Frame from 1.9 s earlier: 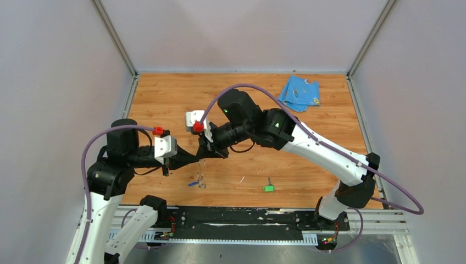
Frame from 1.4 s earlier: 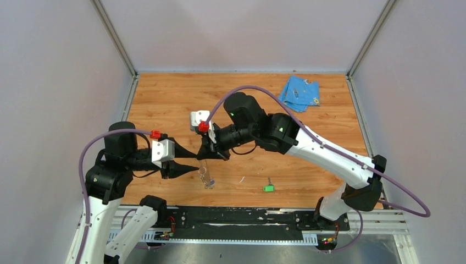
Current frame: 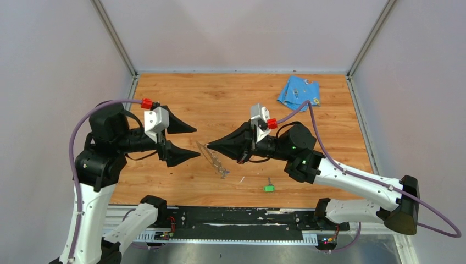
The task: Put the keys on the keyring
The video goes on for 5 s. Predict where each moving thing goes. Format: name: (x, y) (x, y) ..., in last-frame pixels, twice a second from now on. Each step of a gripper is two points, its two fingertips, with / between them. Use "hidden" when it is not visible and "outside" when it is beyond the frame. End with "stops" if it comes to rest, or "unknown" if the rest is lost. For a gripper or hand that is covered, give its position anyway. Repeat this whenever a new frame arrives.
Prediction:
metal keyring plate: (211, 158) (211, 159) (210, 160) (210, 161) (209, 162) (210, 162) (211, 165) (212, 168) (213, 168) (210, 158) (206, 150)
key with blue tag: (225, 173) (221, 179) (216, 183) (210, 185) (211, 185) (218, 182) (217, 182) (215, 182) (217, 183) (209, 174) (204, 174)
robot's left gripper: (197, 131)/(201, 152) (202, 132)/(203, 144) (201, 140)/(202, 149) (204, 140)/(205, 145) (209, 142)/(209, 146) (204, 137)/(207, 152) (205, 141)/(208, 158) (209, 146)/(209, 154) (209, 153)/(209, 153) (208, 145)/(208, 145) (205, 135)/(205, 135)
robot's right gripper: (207, 144)/(207, 144) (207, 141)/(207, 141) (205, 141)/(205, 141) (206, 140)/(206, 140) (204, 140)/(204, 140) (207, 141)/(207, 141) (206, 146)/(206, 146) (206, 148)/(206, 148) (205, 150)/(205, 150) (208, 152)/(210, 135) (206, 155)/(218, 131)

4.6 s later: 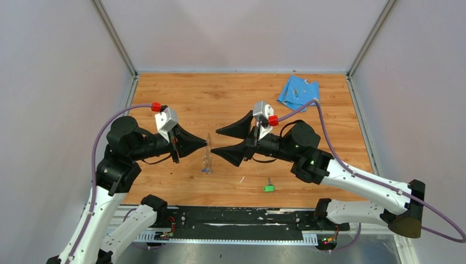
metal keyring plate: (208, 154) (205, 148) (205, 143) (208, 142) (207, 141) (206, 140) (208, 139) (210, 138) (212, 137) (207, 143) (212, 142)
key with blue tag: (205, 171) (204, 176) (211, 162) hidden hidden hidden hidden hidden hidden hidden (230, 162)
robot's left gripper: (207, 142)/(207, 142) (203, 132)/(203, 132) (201, 128)/(201, 128) (199, 127)/(199, 127) (200, 129)/(200, 129) (200, 134)/(200, 134) (197, 131)/(197, 131) (197, 131)/(197, 131) (195, 134)/(195, 134) (196, 132)/(196, 132) (200, 132)/(200, 132)
robot's right gripper: (211, 149)/(215, 131) (201, 158)/(214, 135) (203, 148)/(214, 133) (209, 143)/(209, 143) (210, 142)/(210, 142) (211, 144)/(211, 144) (212, 143)/(212, 143) (213, 142)/(213, 142) (214, 140)/(214, 140) (209, 147)/(214, 140) (217, 133)/(224, 125)

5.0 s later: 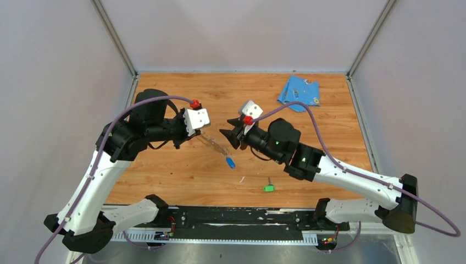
metal keyring plate: (213, 142) (198, 149) (199, 163) (212, 163) (201, 157) (203, 167) (218, 163) (214, 155) (216, 161) (218, 166) (226, 163)
key with blue tag: (230, 162) (196, 159) (192, 186) (223, 180) (199, 172) (201, 193) (233, 177) (214, 171) (215, 179) (216, 187) (244, 178)
robot's left gripper: (201, 133)/(201, 133) (204, 142)/(204, 142) (202, 145)/(202, 145) (203, 146)/(203, 146) (202, 148)/(202, 148) (204, 146)/(203, 150) (200, 145)/(199, 160) (202, 145)/(202, 162) (212, 144)/(213, 156) (216, 151)/(216, 155) (216, 154)/(216, 154)
robot's right gripper: (218, 131)/(225, 122) (214, 146)/(216, 134) (208, 147)/(208, 140) (205, 148)/(205, 144) (203, 151)/(203, 149) (204, 149)/(204, 149) (209, 149)/(209, 149) (212, 150)/(212, 150) (215, 152)/(215, 152) stops

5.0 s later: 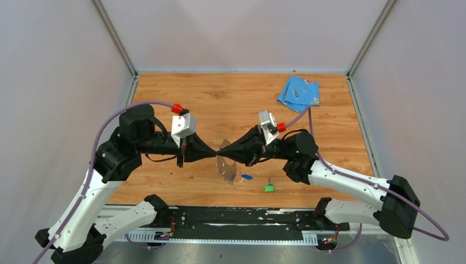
metal keyring plate: (226, 163) (216, 168) (216, 166) (220, 167) (218, 167) (222, 166) (222, 166) (220, 168) (219, 168) (212, 168) (204, 168)
key with blue tag: (246, 177) (209, 179) (205, 184) (220, 182) (213, 184) (229, 184) (231, 182) (219, 185) (220, 185) (214, 184) (207, 184)
robot's left gripper: (216, 154)/(216, 154) (216, 150)/(216, 155) (213, 142)/(216, 163) (215, 154)/(216, 158) (217, 153)/(217, 159) (218, 157)/(218, 157) (217, 156)/(217, 158) (219, 156)/(219, 156) (217, 157)/(217, 157) (213, 158)/(213, 158) (201, 156)/(201, 156)
robot's right gripper: (217, 153)/(217, 153) (216, 155)/(216, 155) (217, 154)/(217, 154) (217, 154)/(217, 154) (217, 154)/(217, 154) (217, 154)/(217, 154) (217, 154)/(217, 154) (216, 154)/(216, 154) (216, 154)/(216, 152) (220, 155)/(220, 145) (234, 150)/(237, 138)

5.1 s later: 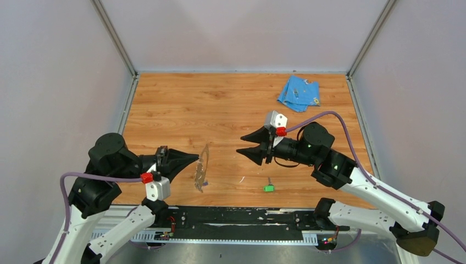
metal keyring plate: (202, 168) (205, 167) (209, 165) (211, 165) stops
key with blue tag: (205, 184) (208, 182) (212, 180) (212, 184) (216, 174) (214, 175) (214, 180) (214, 184) (213, 178) (215, 176) (217, 181)
key with green tag: (269, 187) (269, 187) (269, 187) (269, 187) (260, 188) (254, 184) (250, 182) stops
robot's left gripper: (200, 157)/(200, 157) (202, 156)/(202, 156) (210, 156)/(210, 156) stops
robot's right gripper: (236, 150)/(240, 138) (249, 159)/(265, 143) (269, 182)/(285, 178) (269, 189)/(276, 187) (266, 187)/(266, 187) (258, 170)/(258, 170) (248, 176)/(253, 170) (251, 180)/(258, 172) (252, 171)/(257, 165) (248, 176)/(253, 170) (248, 176)/(250, 172)

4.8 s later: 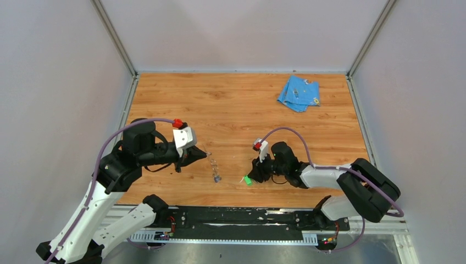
key with green tag: (248, 179) (248, 179) (245, 179) (243, 177) (244, 174) (239, 180) (219, 164) (211, 166) (209, 165) stops
robot's right gripper: (248, 175)/(251, 171) (247, 176)/(250, 172) (247, 177)/(248, 176) (248, 177)/(248, 177) (246, 172)/(246, 172) (241, 176)/(241, 176) (221, 160)/(221, 160) (212, 160)/(212, 160) stops

